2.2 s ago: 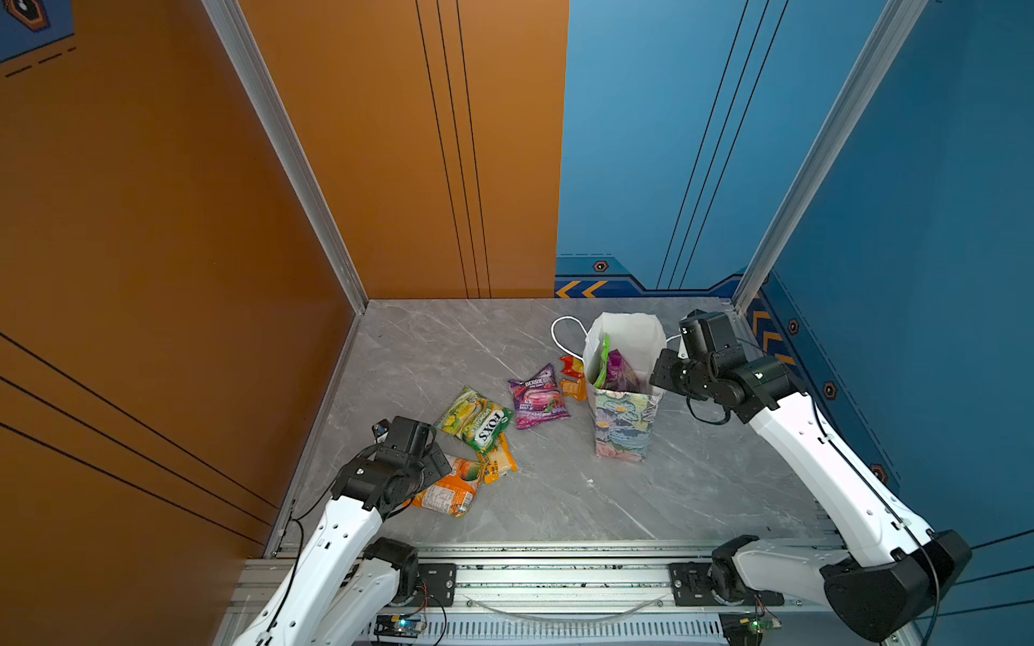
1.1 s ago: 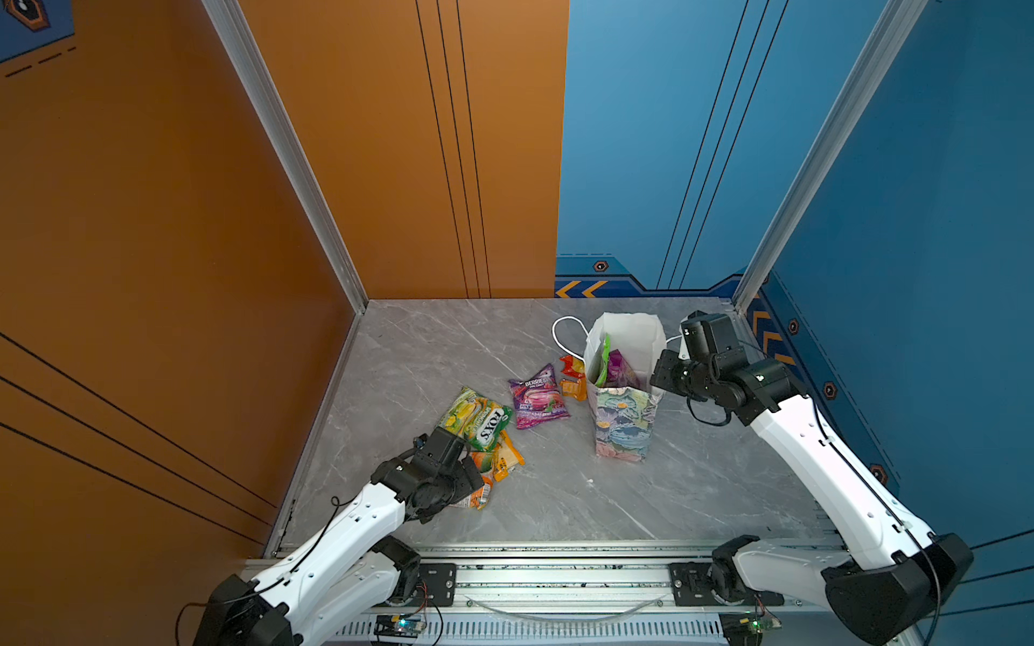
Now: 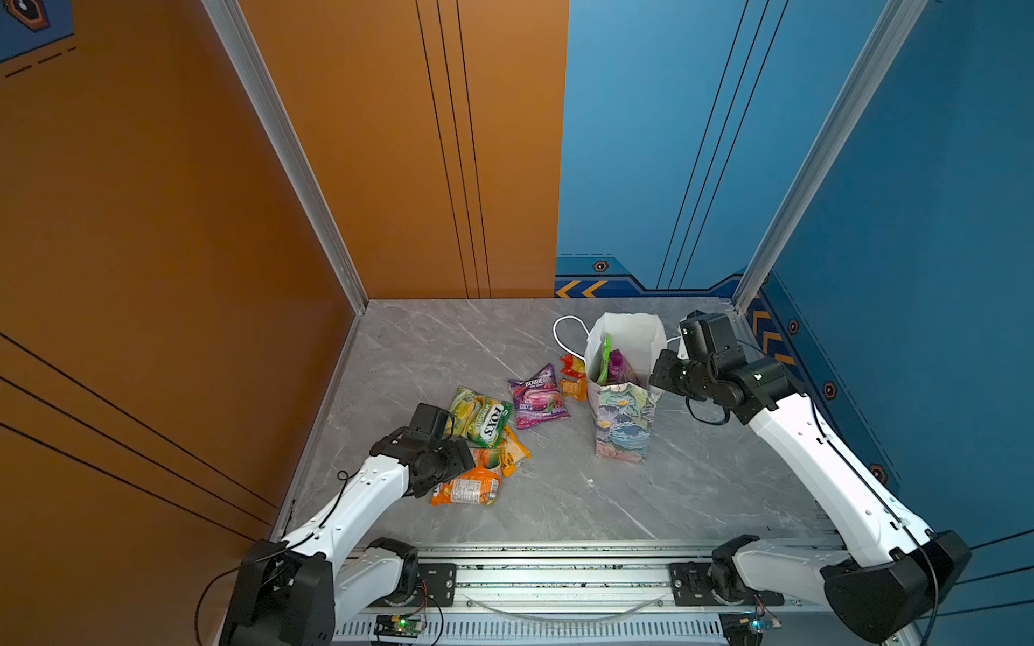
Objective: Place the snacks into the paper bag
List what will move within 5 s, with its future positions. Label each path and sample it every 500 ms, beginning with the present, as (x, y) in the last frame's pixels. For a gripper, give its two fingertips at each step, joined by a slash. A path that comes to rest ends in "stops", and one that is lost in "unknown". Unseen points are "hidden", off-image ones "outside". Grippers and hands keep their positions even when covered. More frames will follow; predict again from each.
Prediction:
orange and white snack bag: (467, 478) (481, 484) (483, 483) (487, 482) (485, 474) (471, 456) (453, 433) (441, 399) (438, 376) (461, 358) (513, 354)
patterned paper bag: (624, 389) (624, 389) (624, 389) (624, 389) (624, 389) (623, 389) (622, 389) (617, 389) (609, 394) (595, 407) (584, 414)
robot's left gripper: (436, 481)/(471, 462) (452, 493)/(487, 478) (450, 498)/(475, 482) (468, 489)/(478, 483) (473, 477)/(474, 477) (461, 459)/(462, 458) (443, 439)/(443, 439) (430, 407)/(430, 407) (426, 387)/(426, 387) (436, 359)/(436, 359) (503, 355)/(503, 355)
robot's right gripper: (656, 371)/(657, 372) (656, 371)/(657, 372) (656, 371)/(657, 372) (656, 371)/(657, 372) (655, 372)/(656, 372) (655, 372)/(656, 372) (654, 371)/(655, 371) (646, 373)/(648, 373) (639, 378)/(640, 378) (628, 386)/(629, 386) (613, 393)/(615, 393)

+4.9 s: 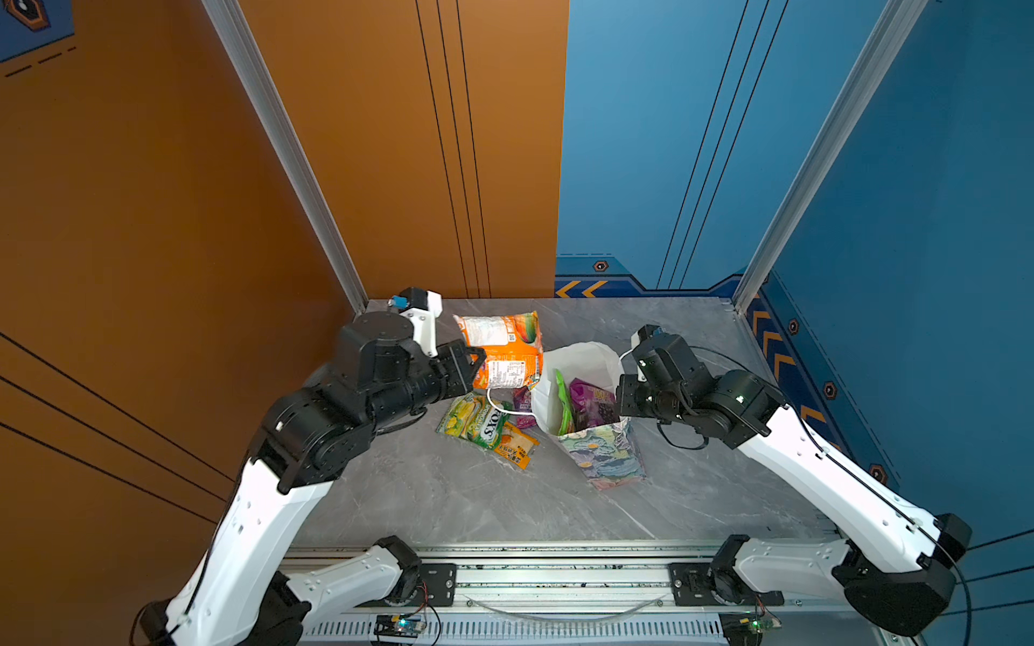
orange and white snack bag: (501, 352) (527, 360) (536, 369) (545, 378) (549, 384) (554, 391) (559, 396) (570, 399) (590, 396) (601, 392) (610, 392)
patterned paper bag: (586, 413) (578, 415) (572, 415) (565, 415) (564, 416) (563, 416) (563, 416) (565, 415) (571, 413) (581, 410) (593, 408)
robot's left gripper: (484, 354)/(485, 354) (518, 359)/(518, 359) (524, 364)/(525, 364) (536, 372)/(537, 372) (539, 373)/(540, 373) (554, 372)/(554, 372) (567, 378)/(568, 378) (574, 379)/(574, 379) (571, 372)/(591, 371) (533, 358)/(562, 358) (452, 382)/(486, 375)
robot's right gripper: (618, 392)/(619, 392) (607, 390)/(608, 390) (600, 387)/(601, 387) (591, 389)/(593, 390) (587, 391)/(588, 391) (581, 391)/(582, 391) (581, 390)/(583, 390) (584, 387)/(586, 387) (598, 384)/(599, 384) (611, 383)/(613, 383) (625, 384)/(627, 385)

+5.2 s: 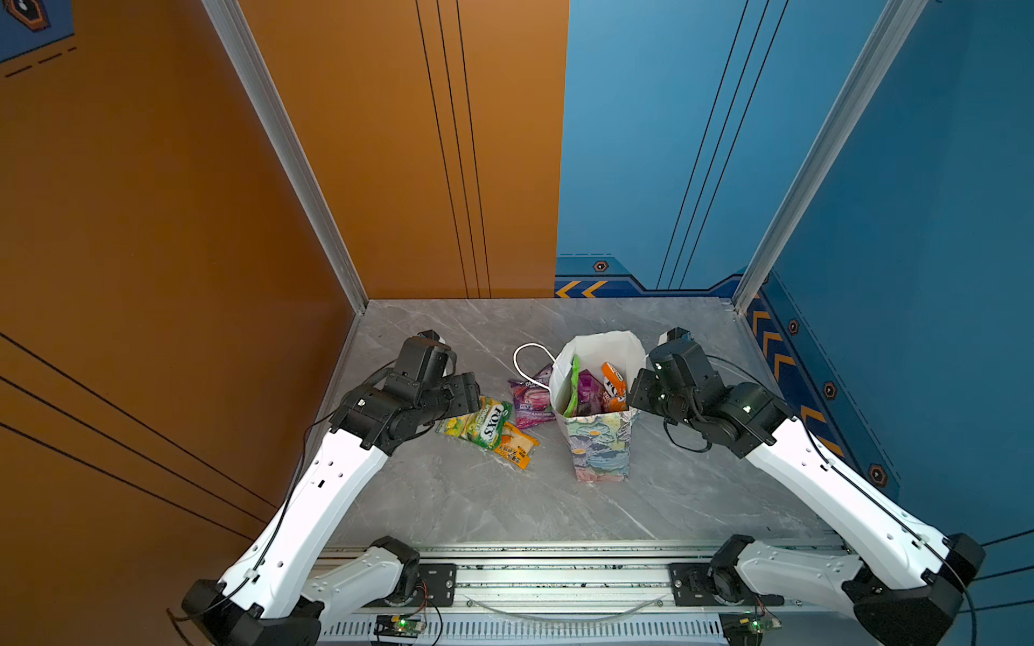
orange and white snack bag: (614, 392) (628, 392) stops
green and yellow snack bag: (478, 422) (478, 422) (478, 422) (479, 422) (481, 423) (482, 424) (478, 421) (476, 420) (469, 421) (460, 425) (458, 416)
robot's left gripper: (443, 398)/(478, 390) (448, 411)/(485, 405) (460, 421)/(499, 422) (483, 412)/(515, 420) (486, 420)/(506, 427) (483, 423)/(501, 429) (482, 421)/(493, 424) (482, 421)/(488, 422) (480, 424)/(480, 424) (471, 424)/(471, 424) (464, 418)/(464, 418)
robot's right gripper: (635, 385)/(636, 385) (647, 386)/(649, 386) stops

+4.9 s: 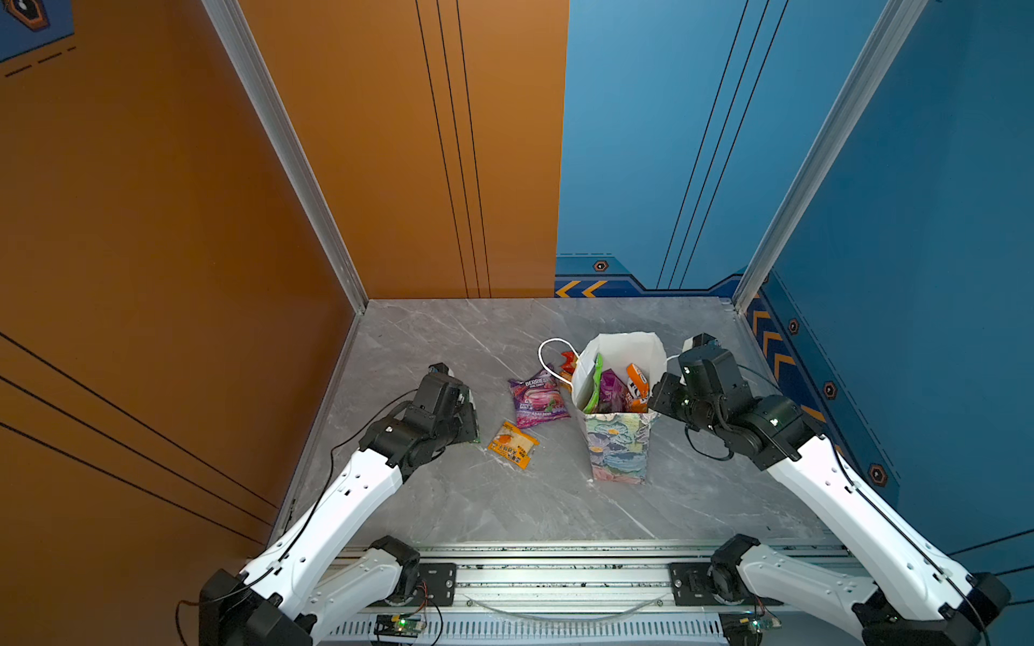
green and yellow snack bag: (457, 418) (462, 407) (460, 386) (470, 361) (515, 342) (578, 338) (611, 346) (626, 354) (638, 367) (627, 378) (624, 392)
robot's left gripper: (465, 419)/(466, 419) (463, 412)/(464, 412) (461, 392)/(461, 392) (468, 365)/(468, 365) (513, 347)/(514, 347) (582, 341)/(583, 341) (610, 353)/(611, 353) (625, 360)/(626, 361) (638, 366)/(638, 366) (627, 376)/(627, 376) (627, 393)/(627, 393)

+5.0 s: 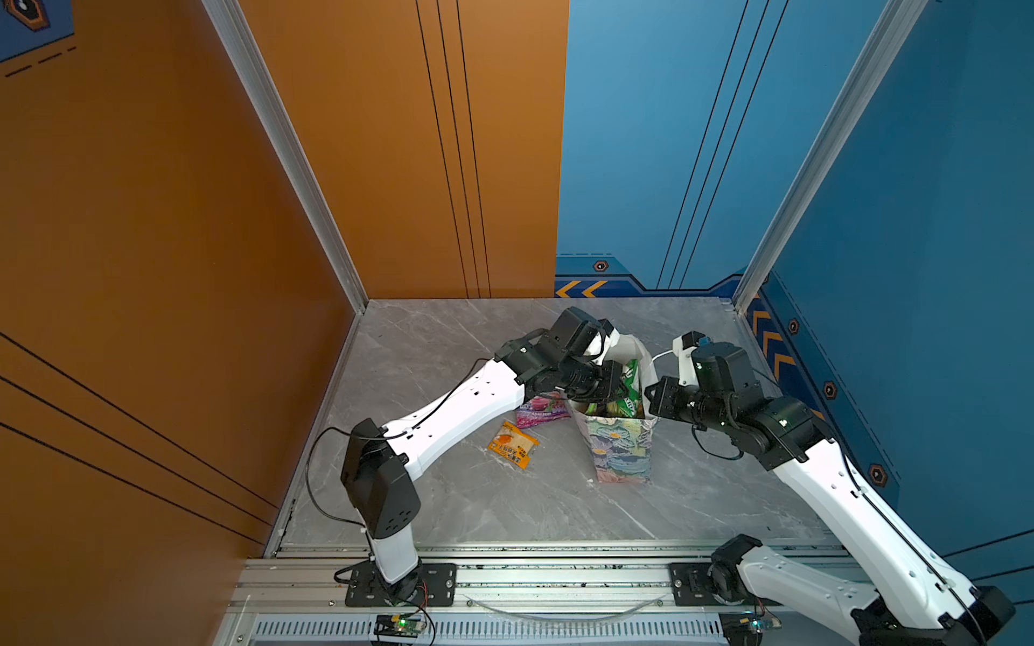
orange and white snack bag: (637, 401) (637, 399) (637, 397) (633, 396) (638, 396) (644, 399) (653, 401) (669, 403) (686, 405) stops
green and yellow snack bag: (624, 392) (619, 394) (619, 396) (619, 404) (627, 404) (635, 406) (646, 409) (664, 411) (681, 413) stops
patterned paper bag: (616, 407) (616, 407) (617, 407) (620, 409) (627, 409) (634, 412) (645, 414) (663, 415) (681, 416) stops
robot's left gripper: (627, 393)/(627, 393) (620, 391)/(625, 391) (603, 385)/(625, 389) (570, 361)/(603, 372) (493, 350)/(527, 354) (474, 380)/(511, 370) (497, 406)/(531, 394) (523, 420)/(556, 413) (569, 430)/(604, 432) (499, 394)/(535, 386) (539, 419)/(574, 414)
robot's right gripper: (646, 391)/(647, 392) (648, 391)/(649, 391) (650, 391)/(651, 391) (655, 392)/(656, 393) (666, 395)/(667, 395) (673, 397)/(674, 397) (686, 399)/(687, 399) (720, 404)/(721, 404) (728, 406)/(729, 407) stops

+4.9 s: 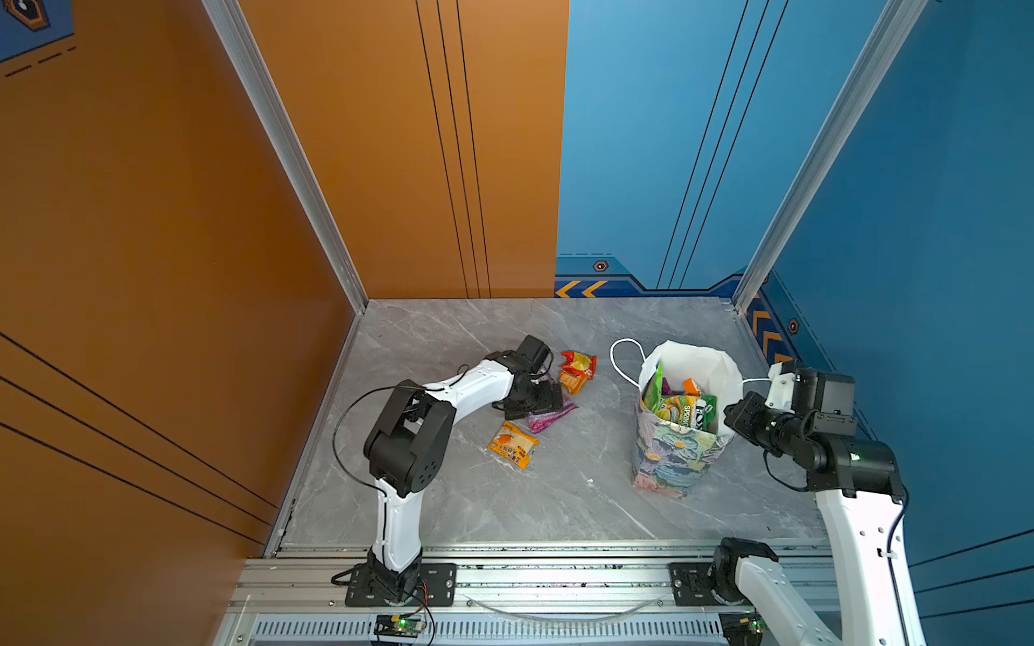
orange and white snack bag: (688, 405) (688, 405) (688, 405) (688, 405) (688, 405) (682, 403) (667, 400) (654, 400) hidden hidden hidden
green and yellow snack bag: (683, 413) (683, 413) (683, 413) (683, 413) (682, 413) (673, 411) (654, 406) (639, 405) (631, 405) (623, 408) (613, 412)
purple snack bag: (546, 405) (564, 402) (564, 399) (564, 399) (557, 403) (536, 386) (504, 373) (476, 342) (564, 339) (596, 359) (607, 381)
patterned paper bag: (683, 417) (683, 417) (683, 417) (683, 417) (682, 417) (670, 415) (648, 412) (633, 412) (626, 412) (621, 414) (615, 417)
robot's left gripper: (527, 416)/(562, 409) (550, 407)/(586, 405) (509, 392)/(541, 387) (532, 402)/(555, 400) (542, 406)/(542, 406) (530, 391)/(530, 391) (499, 384)/(499, 384) (464, 355)/(464, 355) (560, 341)/(561, 341) (606, 366)/(606, 366) (610, 389)/(610, 389)
robot's right gripper: (726, 410)/(728, 411) (727, 410)/(728, 411) (727, 412)/(728, 412) (727, 412)/(728, 413) (724, 412)/(725, 412) (711, 407)/(712, 407) (680, 397)/(681, 397) (660, 395)/(661, 396) (652, 396)/(653, 396) (640, 396)/(642, 397) (641, 395)/(642, 395)

